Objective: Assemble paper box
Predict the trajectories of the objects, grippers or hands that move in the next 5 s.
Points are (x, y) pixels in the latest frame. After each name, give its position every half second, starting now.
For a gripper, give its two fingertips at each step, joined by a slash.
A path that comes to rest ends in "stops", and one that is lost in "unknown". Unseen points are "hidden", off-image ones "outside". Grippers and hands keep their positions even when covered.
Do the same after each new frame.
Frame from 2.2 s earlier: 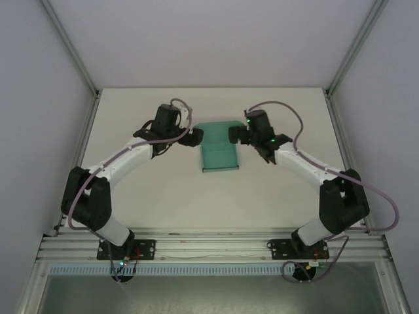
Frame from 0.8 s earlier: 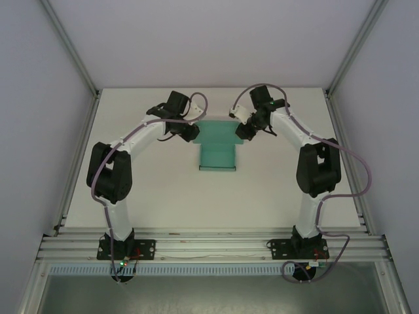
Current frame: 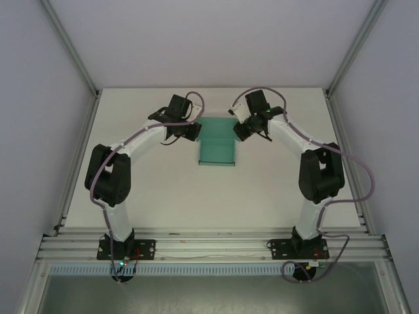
teal paper box: (217, 142) (219, 138) (219, 136) (219, 133) (217, 138) (215, 143) (213, 147) (212, 149) stops
robot's left gripper: (199, 131)/(200, 131) (204, 129)/(204, 129) (207, 125)/(207, 125) (207, 131)/(207, 131) (199, 137)/(210, 138) (184, 124)/(206, 121) (188, 134)/(204, 127) (194, 145)/(204, 140) (195, 146)/(205, 142) (195, 149)/(203, 145) (194, 148)/(198, 146)
robot's right gripper: (232, 130)/(232, 130) (230, 125)/(230, 125) (230, 124)/(231, 124) (230, 129)/(231, 129) (228, 134)/(229, 134) (228, 136)/(229, 136) (223, 141)/(225, 141) (222, 151)/(225, 150) (223, 159)/(232, 155) (223, 158)/(244, 151) (224, 144)/(242, 143)

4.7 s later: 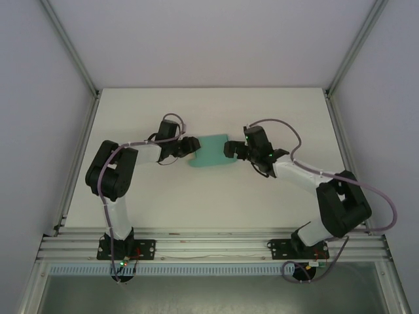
teal paper box: (212, 151) (210, 151) (208, 150) (208, 148) (212, 145) (224, 143) (225, 146) (224, 145) (223, 145) (220, 149) (217, 157)
robot's left gripper: (195, 148)/(201, 145) (194, 148)/(197, 146) (191, 148)/(193, 146) (190, 148)/(193, 145) (190, 130)/(207, 130) (211, 140)/(222, 162) (210, 141)/(217, 165) (210, 141)/(216, 163) (212, 142)/(216, 155) (210, 144)/(213, 155) (208, 153)/(209, 163)
robot's right gripper: (224, 150)/(244, 145) (222, 144)/(239, 145) (213, 146)/(225, 150) (212, 142)/(217, 145) (216, 138)/(221, 142) (228, 136)/(232, 143) (229, 139)/(233, 146) (229, 139)/(233, 146) (229, 138)/(233, 147) (237, 127)/(245, 143) (255, 132)/(275, 128)

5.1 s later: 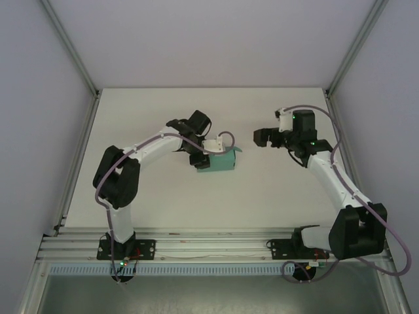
robot's left gripper: (209, 155)/(210, 165) (214, 155)/(214, 165) (213, 155)/(214, 165) (213, 155)/(214, 164) (212, 154)/(213, 163) (213, 153)/(214, 163) (213, 152)/(215, 162) (213, 149)/(217, 164) (203, 131)/(215, 151) (195, 146)/(204, 154) (199, 148)/(202, 150)
robot's right gripper: (252, 137)/(271, 128) (237, 149)/(242, 140) (235, 150)/(238, 145) (235, 148)/(235, 147) (232, 146)/(232, 146) (232, 147)/(232, 147) (232, 148)/(232, 148) stops

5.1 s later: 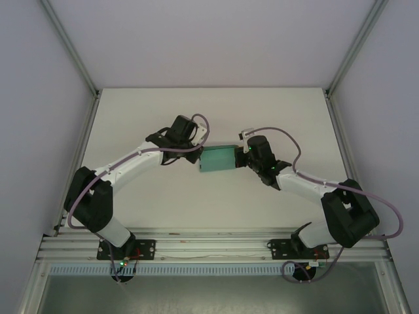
robot's left gripper: (200, 149)/(202, 150) (201, 148)/(202, 148) (201, 147)/(202, 147) (202, 152)/(203, 152) (202, 153)/(202, 153) (202, 152)/(202, 152) (202, 152)/(203, 152) (200, 154)/(210, 157) (190, 149)/(212, 154) (190, 150)/(205, 148) (200, 152)/(202, 151)
robot's right gripper: (232, 150)/(232, 150) (231, 151)/(231, 151) (231, 152)/(232, 152) (232, 151)/(232, 151) (230, 156)/(237, 153) (234, 147)/(245, 144) (233, 148)/(240, 147) (234, 152)/(240, 151) (233, 151)/(240, 149) (233, 151)/(239, 148) (232, 149)/(237, 146)

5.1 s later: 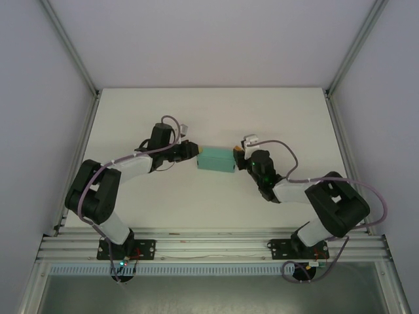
teal paper box: (217, 159) (217, 159) (217, 158) (217, 158) (217, 156) (220, 149) (219, 152) stops
robot's left gripper: (200, 152)/(202, 151) (200, 148)/(202, 147) (190, 138)/(208, 136) (148, 129)/(172, 125) (138, 142)/(163, 138) (137, 142)/(163, 139) (137, 142)/(163, 138) (140, 142)/(165, 139) (117, 149)/(140, 141) (110, 160)/(134, 153) (112, 154)/(134, 147)
robot's right gripper: (232, 150)/(237, 147) (230, 149)/(238, 144) (223, 142)/(241, 132) (215, 164)/(219, 141) (214, 161)/(215, 149) (217, 154)/(217, 143) (219, 165)/(216, 143) (224, 173)/(220, 151) (267, 132)/(290, 126) (283, 145)/(306, 147) (279, 147)/(301, 148)

